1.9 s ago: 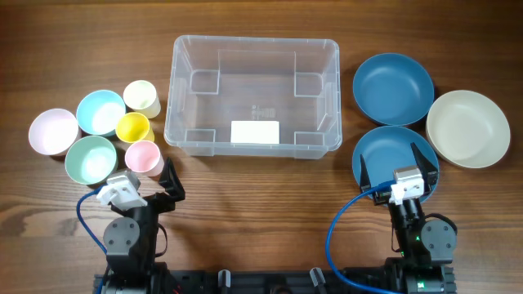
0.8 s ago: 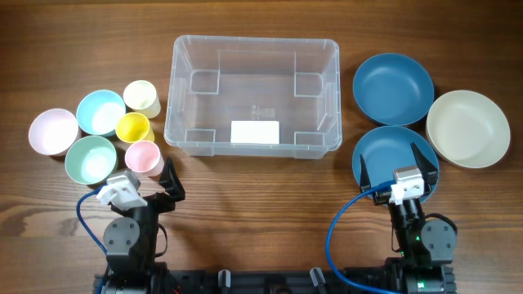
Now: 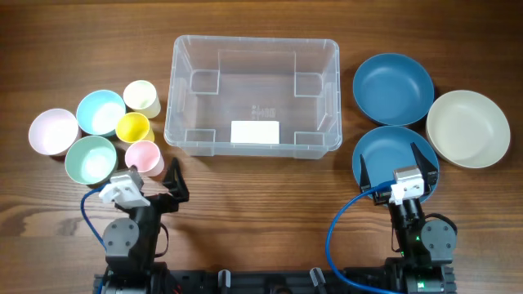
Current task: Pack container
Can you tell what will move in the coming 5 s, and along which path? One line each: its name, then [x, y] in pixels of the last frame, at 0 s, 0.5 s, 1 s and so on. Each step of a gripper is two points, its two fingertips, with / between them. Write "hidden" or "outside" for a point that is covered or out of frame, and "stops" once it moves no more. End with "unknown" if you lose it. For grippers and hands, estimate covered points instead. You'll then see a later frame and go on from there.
robot's left gripper: [137, 166]/[175, 159] [141, 172]/[178, 164] [52, 154]/[102, 124] [37, 201]/[67, 153] [48, 180]/[70, 140] [56, 185]/[81, 145] [77, 200]/[96, 161] [74, 201]/[86, 166] [77, 195]/[86, 167] [79, 192]/[86, 172] [85, 186]/[87, 180]

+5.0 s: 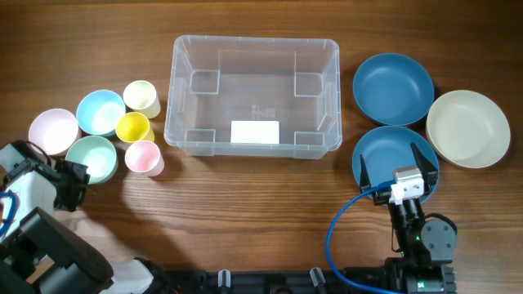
small green bowl: [92, 160] [111, 138] [129, 117] [157, 96] [209, 80] [219, 78] [219, 78] [214, 87] stops
robot's left gripper: [85, 186]/[87, 180] [85, 180]/[85, 180] [70, 160]/[70, 160] [145, 101]/[145, 101] [189, 75]/[189, 75] [196, 78]/[196, 78] [196, 75]/[196, 75] [181, 72]/[205, 72] [89, 111]/[123, 87] [42, 177]/[50, 142] [46, 170]/[50, 144]

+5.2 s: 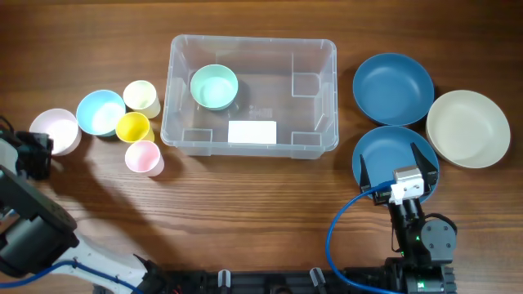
small pink bowl: [55, 132] [53, 136] [105, 68] [184, 55] [214, 80] [213, 85] stops
small light blue bowl: [101, 113] [101, 113] [101, 113] [101, 113] [101, 113] [101, 113] [101, 113] [101, 113] [100, 111] [82, 98] [54, 73]
robot's left gripper: [50, 165]/[52, 150] [52, 160]/[52, 160] [38, 68]/[38, 68] [200, 68]/[200, 68] [184, 81]/[199, 77] [122, 77]/[144, 65] [55, 138]/[66, 114] [79, 140]/[88, 123] [85, 132]/[89, 126] [87, 130]/[87, 130] [34, 91]/[34, 91]

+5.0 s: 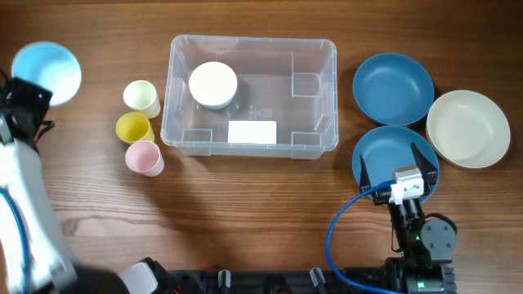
small light blue bowl: [47, 73] [164, 67] [219, 75] [214, 82] stops
robot's left gripper: [35, 97]/[35, 97] [165, 62]/[165, 62] [196, 83]/[196, 83] [172, 88]/[198, 77] [171, 83]/[171, 83] [221, 86]/[221, 86] [223, 80]/[223, 80] [223, 95]/[223, 95] [175, 89]/[180, 87] [123, 165]/[137, 152] [131, 183]/[149, 164]

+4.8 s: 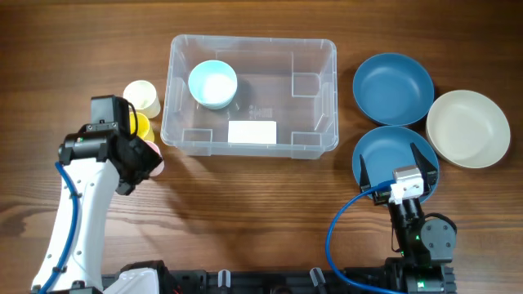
pink cup: [145, 158] [145, 158] [148, 160] [142, 154] [136, 134] [197, 114] [204, 114] [203, 119] [208, 120] [213, 122] [213, 122]
robot's left gripper: [134, 179]/[152, 162] [125, 187]/[144, 163] [132, 182]/[147, 163] [142, 182]/[142, 182] [124, 135]/[124, 135] [184, 119]/[184, 119] [189, 118]/[189, 118] [182, 123]/[196, 119] [180, 119]/[197, 115] [100, 123]/[122, 105] [107, 142]/[118, 126]

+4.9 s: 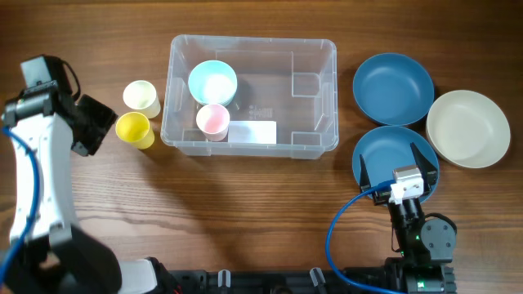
yellow cup: [135, 131] [135, 131] [143, 126] [136, 115] [140, 107] [188, 108] [209, 112] [211, 116] stops
cream cup: [142, 98] [142, 98] [142, 97] [133, 82] [120, 74] [88, 92] [67, 126] [54, 172] [58, 205] [74, 230] [90, 256]
robot's left gripper: [99, 139]/[111, 122] [113, 141]/[125, 127] [130, 132]/[137, 125] [135, 137]/[135, 137] [108, 111]/[108, 111] [170, 108]/[170, 108] [180, 125]/[203, 115] [69, 165]/[77, 143] [59, 218]/[59, 218] [76, 208]/[76, 208] [76, 211]/[76, 211]

